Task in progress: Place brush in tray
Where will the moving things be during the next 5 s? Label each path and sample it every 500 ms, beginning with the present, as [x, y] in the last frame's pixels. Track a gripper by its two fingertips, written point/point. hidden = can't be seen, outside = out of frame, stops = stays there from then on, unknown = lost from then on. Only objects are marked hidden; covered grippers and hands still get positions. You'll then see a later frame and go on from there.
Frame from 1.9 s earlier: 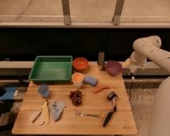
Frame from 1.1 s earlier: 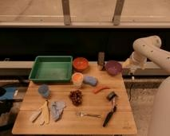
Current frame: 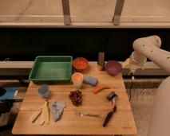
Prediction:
robot's right gripper: [125, 67]/[144, 67] [118, 73]/[136, 74] [114, 82]/[131, 82] [112, 87]/[129, 86] [111, 88]/[128, 86] [108, 92]/[125, 91] [105, 95]/[121, 93] [104, 97]/[120, 96] [105, 97]/[121, 98] [106, 99]/[121, 99] [110, 100]/[116, 100]

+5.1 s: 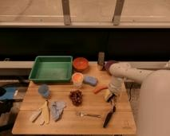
black-handled brush: [111, 109] [112, 105] [114, 95] [116, 81] [110, 67] [102, 58] [95, 54] [93, 53] [89, 53] [80, 52] [73, 53]
robot's right gripper: [111, 99]/[115, 99] [115, 96]/[116, 96] [120, 85]/[121, 85] [122, 72]/[123, 72] [115, 57]/[117, 57] [105, 47]/[106, 47] [99, 44]/[100, 44] [99, 44]/[100, 44] [97, 42]/[98, 42] [86, 40]/[87, 40] [76, 43]/[77, 43]

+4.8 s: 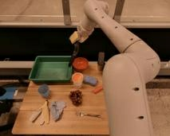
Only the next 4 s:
black-handled brush: [75, 52] [70, 55] [65, 58] [65, 58] [65, 63] [65, 66] [66, 66] [67, 66] [67, 67]
robot's right gripper: [79, 42]/[80, 41] [72, 48]/[73, 47] [68, 49]/[69, 49] [68, 48]/[68, 48] [66, 55]/[67, 55] [66, 59]/[67, 59] [62, 61]/[70, 57] [60, 61]/[73, 56] [60, 61]/[73, 56]

